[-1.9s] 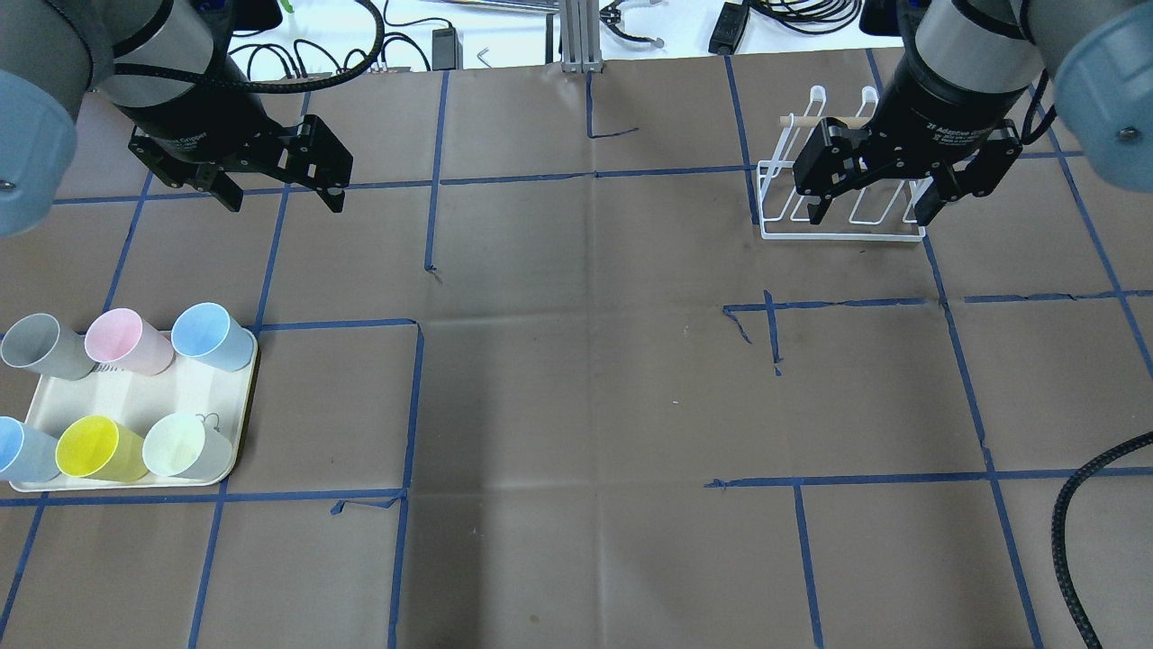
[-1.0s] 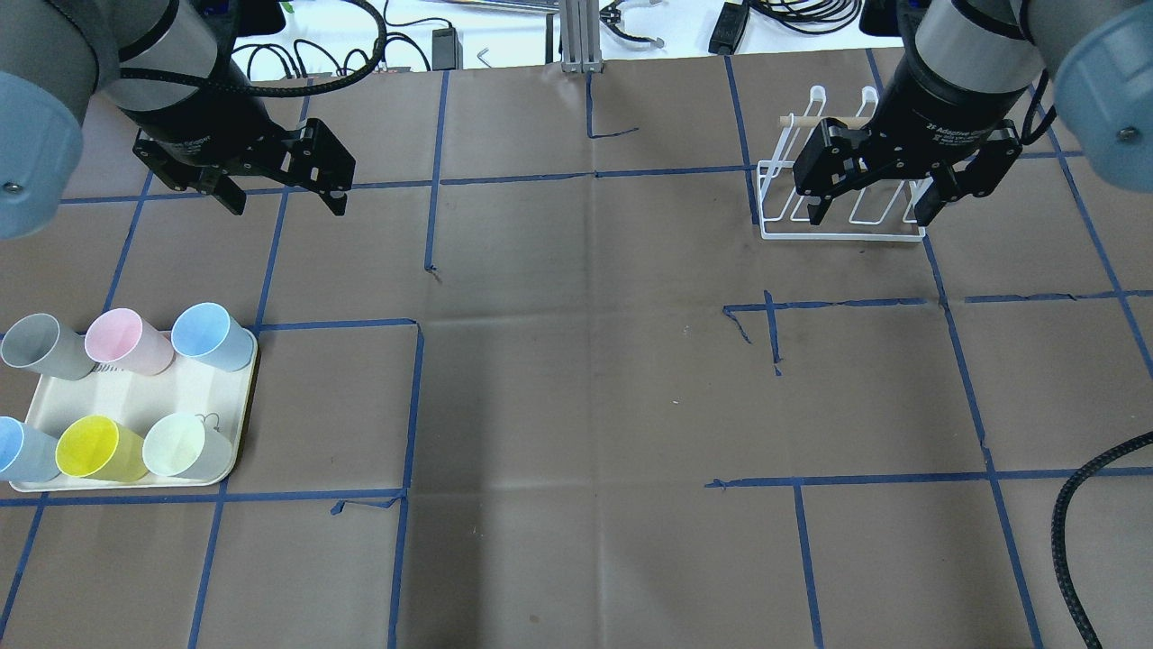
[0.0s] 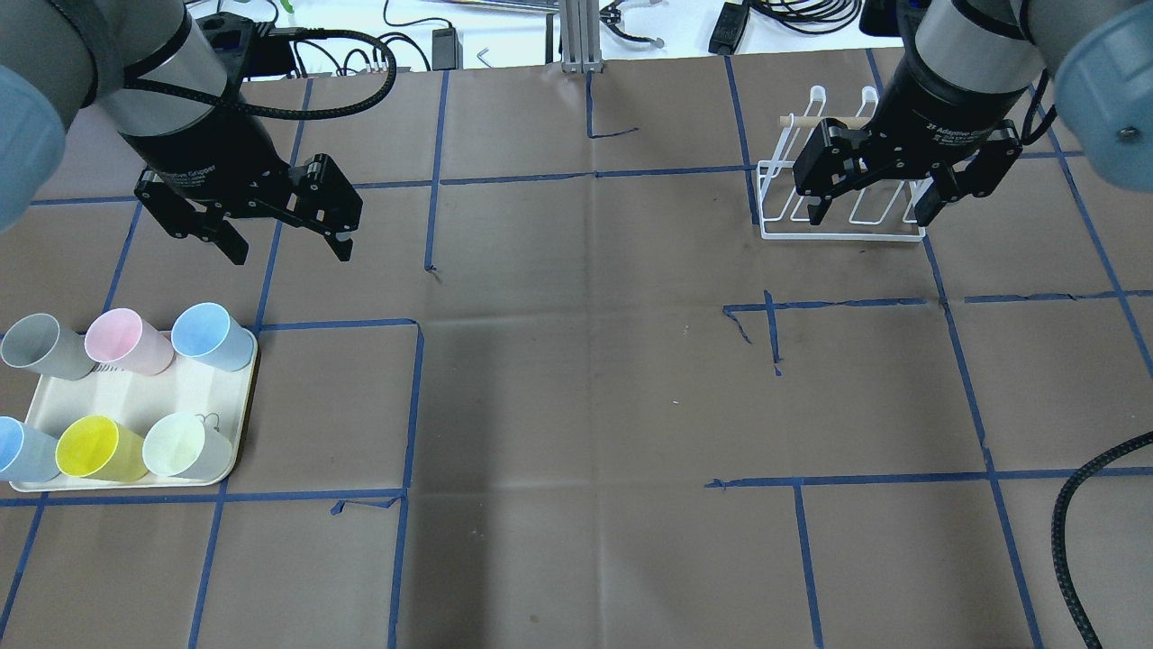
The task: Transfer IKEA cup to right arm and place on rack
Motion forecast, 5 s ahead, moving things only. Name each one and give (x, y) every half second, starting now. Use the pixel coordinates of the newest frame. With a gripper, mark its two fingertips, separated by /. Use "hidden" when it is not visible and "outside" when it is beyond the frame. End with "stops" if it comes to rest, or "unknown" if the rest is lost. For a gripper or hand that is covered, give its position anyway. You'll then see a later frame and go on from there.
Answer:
robot's left gripper: (250, 257)/(345, 253) (241, 254)/(336, 250) (216, 235)/(309, 229) (167, 231)/(253, 229) (144, 241)/(220, 245) (155, 255)/(227, 260) (159, 275)/(227, 276) (185, 301)/(250, 300) (205, 332)/(268, 328) (190, 340)/(253, 337) (190, 338)/(250, 335)
robot's right gripper: (815, 219)/(913, 221) (815, 219)/(913, 221) (815, 219)/(913, 221) (815, 219)/(913, 221) (815, 219)/(912, 221) (815, 219)/(912, 221) (815, 219)/(912, 221) (809, 214)/(905, 218) (775, 171)/(865, 177) (736, 114)/(819, 125) (720, 47)/(783, 99)

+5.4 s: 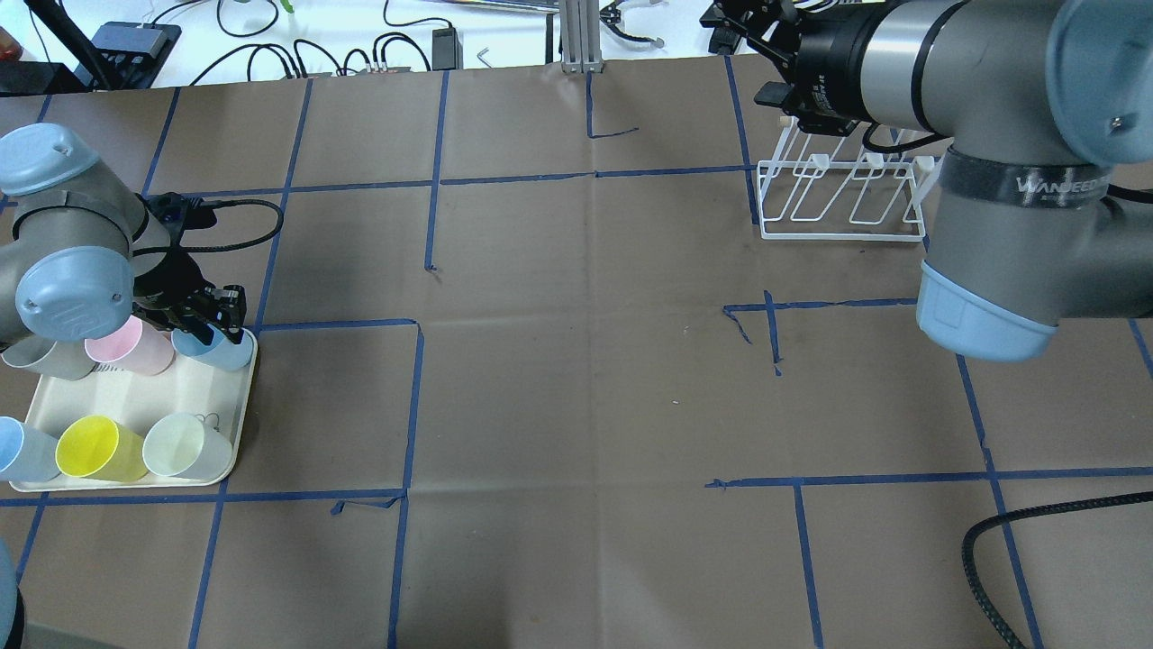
light blue cup: (213, 337) (189, 324) (177, 281) (217, 198) (280, 142) (357, 82) (446, 54) (530, 63) (569, 79) (575, 87) (581, 96)
robot's left gripper: (206, 339)/(242, 337) (211, 327)/(213, 327) (189, 274)/(191, 274) (242, 190)/(244, 189) (295, 149)/(297, 149) (366, 84)/(368, 84) (462, 73)/(464, 74) (541, 91)/(542, 92) (588, 121)/(589, 122) (591, 128)/(592, 130) (589, 130)/(590, 132)
robot's right gripper: (710, 20)/(757, 93) (699, 18)/(723, 108) (688, 23)/(699, 112) (666, 44)/(673, 127) (663, 73)/(664, 155) (658, 80)/(659, 162) (661, 72)/(662, 154) (660, 77)/(661, 158) (653, 86)/(655, 166) (646, 52)/(642, 139) (637, 58)/(634, 142)

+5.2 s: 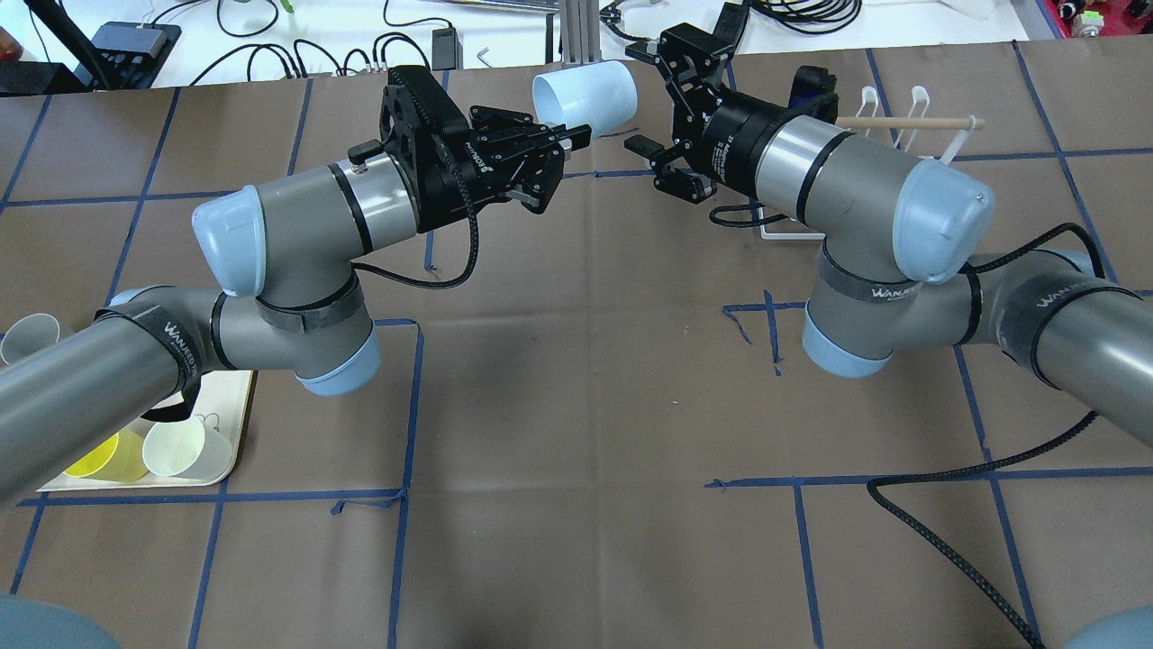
light blue cup: (584, 99) (584, 99) (584, 99) (584, 99) (584, 99) (580, 100) (580, 101) (588, 95) (639, 60) (700, 41) (767, 42)
robot's left gripper: (588, 130)/(590, 132) (588, 130)/(590, 132) (589, 130)/(590, 132) (589, 131)/(590, 132) (589, 131)/(590, 132) (589, 130)/(590, 132) (562, 106)/(594, 138) (524, 92)/(573, 137) (430, 94)/(485, 127) (358, 94)/(418, 107) (327, 89)/(389, 85)
robot's right gripper: (632, 53)/(630, 138) (611, 52)/(612, 136) (595, 44)/(598, 128) (589, 40)/(593, 124) (587, 45)/(591, 126) (581, 55)/(585, 116) (581, 58)/(585, 116) (582, 55)/(586, 113) (631, 14)/(640, 69) outside/(722, 25) outside/(809, 9)

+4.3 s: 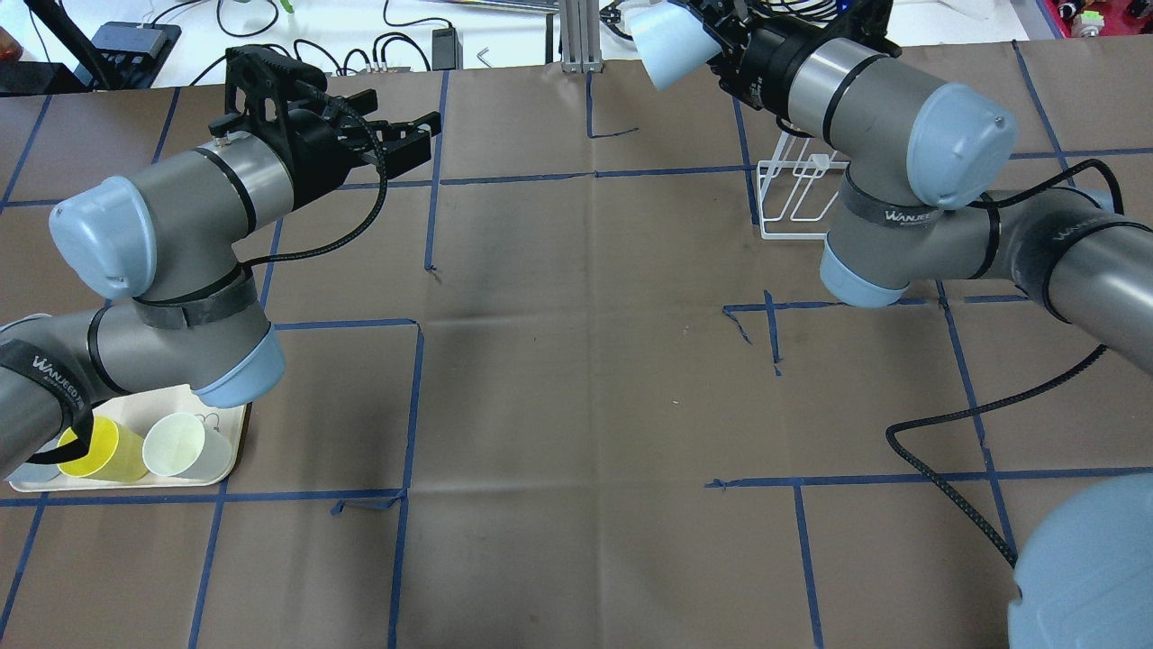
light blue cup: (676, 41) (741, 41) (813, 43) (841, 42) (837, 44) (830, 51) (824, 70) (814, 100) (805, 117) stops
robot's left gripper: (378, 97)/(436, 118) (337, 88)/(398, 88) (316, 91)/(379, 84) (306, 148)/(371, 134) (292, 191)/(363, 171) (283, 201)/(365, 186) (279, 227)/(362, 218) (211, 230)/(289, 227) (109, 292)/(198, 286) (71, 334)/(159, 325) (114, 389)/(194, 380)
robot's right gripper: outside/(693, 38) outside/(769, 13) (803, 13)/(853, 6) (820, 10)/outside (815, 10)/(861, 1) (804, 29)/(848, 21) (796, 56)/(839, 49) (794, 63)/(836, 55) (787, 63)/(847, 52) (791, 34)/(856, 21) outside

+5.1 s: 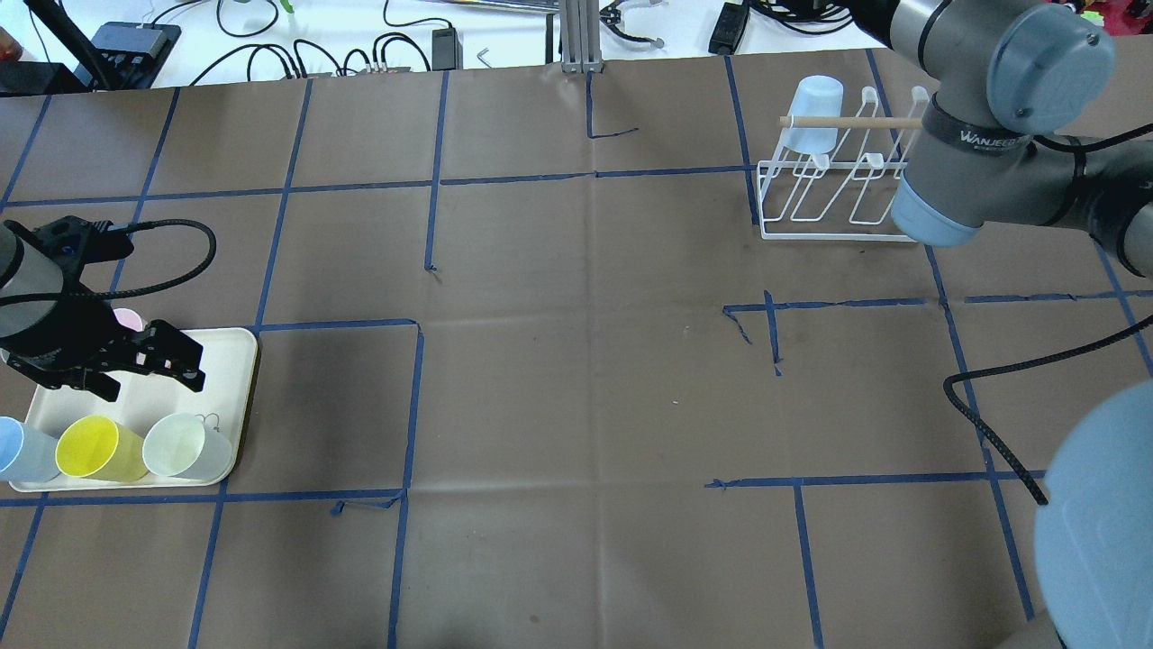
pale greenish-white cup: (187, 447) (187, 447) (187, 447) (187, 447) (174, 437) (146, 386) (127, 290) (165, 178) (257, 87) (346, 28) (414, 30)
robot's left gripper: (121, 394)/(200, 384) (159, 420)/(233, 412) (174, 430)/(244, 422) (165, 441)/(234, 435) (181, 443)/(197, 442) (180, 390)/(182, 390) (134, 277)/(137, 277) (180, 169)/(183, 169) (260, 78)/(262, 79) (344, 40)/(345, 41) (410, 32)/(411, 33)
robot's right gripper: outside outside outside outside/(718, 24) outside/(695, 71) outside/(692, 80) outside/(691, 79) outside/(692, 78) outside/(689, 82) (692, 31)/(685, 114) (693, 37)/(680, 121)

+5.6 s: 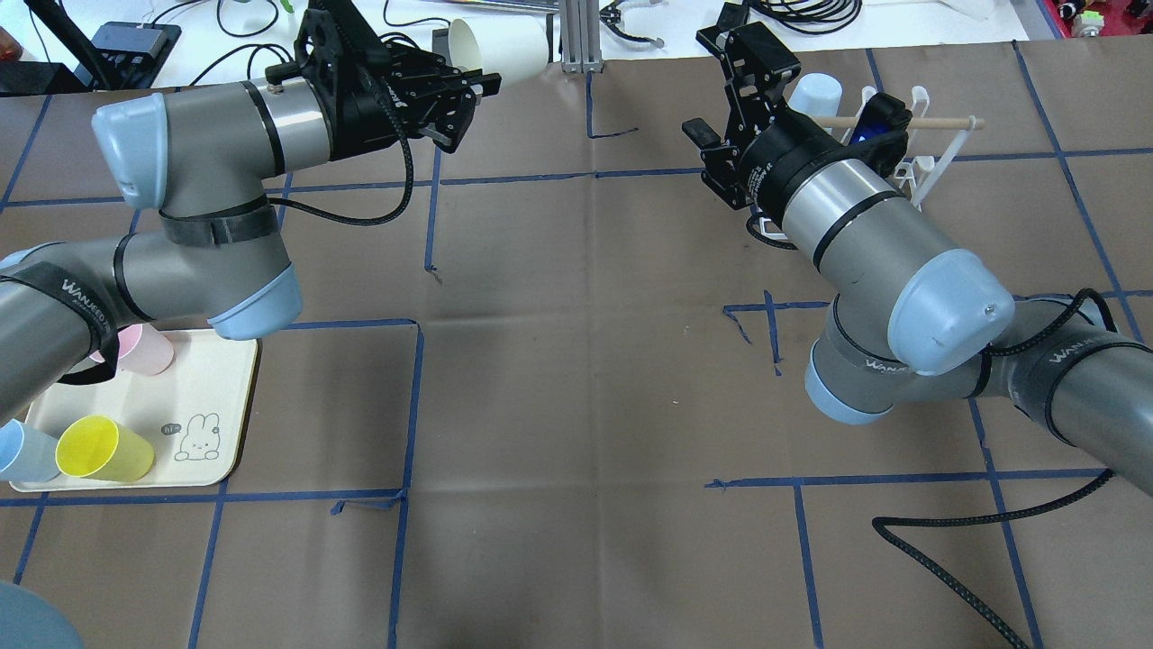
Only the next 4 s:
pale greenish-white cup: (497, 49) (515, 52) (532, 56) (540, 61) (542, 66) stops
robot's left gripper: (497, 78)/(498, 80) (531, 86)/(532, 88) (534, 87)/(535, 89) (538, 93)/(539, 95) (540, 106)/(541, 108) stops
robot's right gripper: (706, 34)/(691, 117) (679, 34)/(670, 115) (645, 45)/(642, 123) (605, 41)/(604, 119) (596, 29)/(596, 108) (584, 25)/(584, 103) (569, 21)/(570, 99) (556, 16)/(559, 93) (555, 16)/(558, 93)

